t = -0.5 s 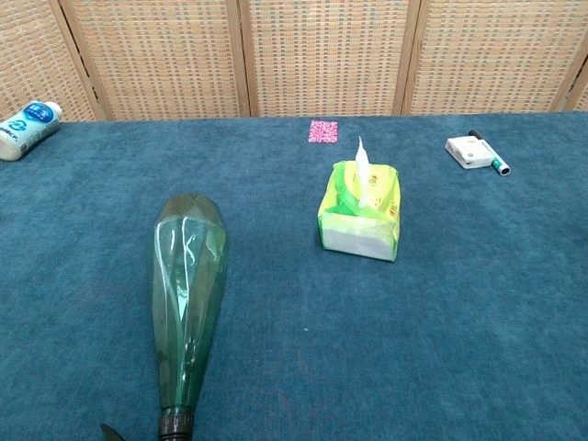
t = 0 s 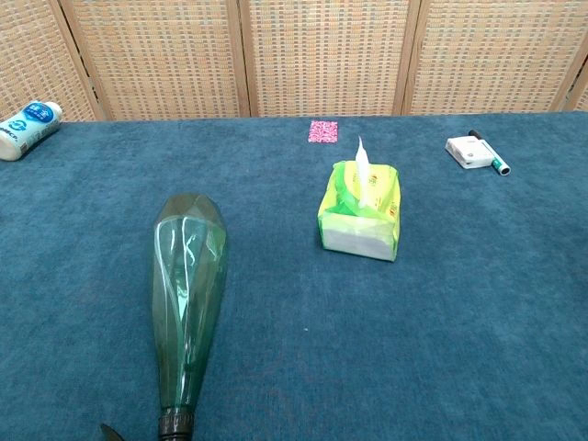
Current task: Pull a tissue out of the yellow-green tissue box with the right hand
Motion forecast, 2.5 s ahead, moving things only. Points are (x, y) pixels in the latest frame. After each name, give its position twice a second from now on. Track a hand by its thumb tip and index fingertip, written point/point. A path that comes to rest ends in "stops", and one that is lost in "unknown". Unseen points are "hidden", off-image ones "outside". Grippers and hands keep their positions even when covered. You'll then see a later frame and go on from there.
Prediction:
white tissue: (363, 174) (363, 174) (363, 174) (368, 177) (369, 170) (353, 48)
five-fingered robot hand: outside (511, 128)/(420, 51) (420, 175)/(338, 140) (405, 183)/(366, 168) (374, 159)/(369, 154) outside

